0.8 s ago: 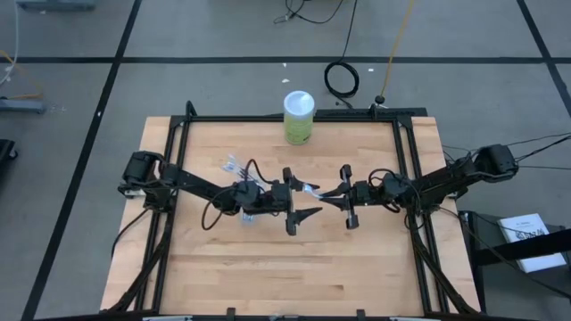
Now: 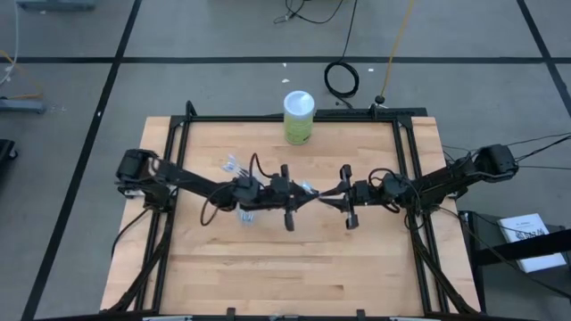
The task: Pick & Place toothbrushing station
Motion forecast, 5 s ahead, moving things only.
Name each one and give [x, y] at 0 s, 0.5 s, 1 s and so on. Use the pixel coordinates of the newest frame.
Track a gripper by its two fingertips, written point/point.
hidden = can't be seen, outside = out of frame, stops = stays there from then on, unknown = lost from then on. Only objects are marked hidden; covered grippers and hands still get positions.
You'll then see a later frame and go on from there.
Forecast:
white and teal toothbrush: [311, 191] [277, 195] [252, 196] stops
robot's left gripper: [319, 194]/[319, 195] [283, 193]/[283, 193] [253, 200]/[253, 200] [248, 197]/[248, 197] [249, 201]/[249, 201] [250, 204]/[252, 205] [250, 204]/[253, 207] [246, 203]/[258, 214] [238, 190]/[242, 212] [228, 180]/[230, 205] [220, 170]/[222, 191]
robot's right gripper: [319, 198]/[319, 195] [318, 200]/[318, 188] [318, 200]/[318, 187] [318, 197]/[317, 186] [318, 198]/[317, 186] [318, 197]/[317, 186] [317, 198]/[317, 186] [317, 198]/[317, 186] [322, 194]/[322, 183] [350, 188]/[350, 178] [366, 188]/[366, 178]

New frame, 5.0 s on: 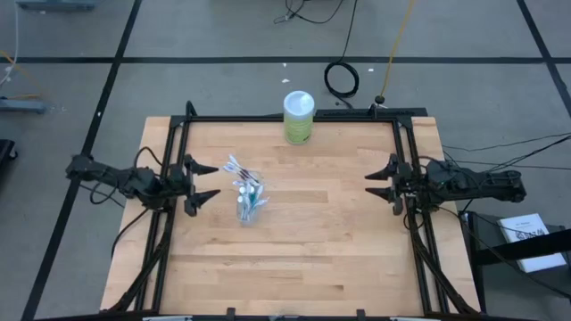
robot's right gripper: [366, 188]/[366, 178] [365, 191]/[364, 181] [358, 202]/[356, 192] stops

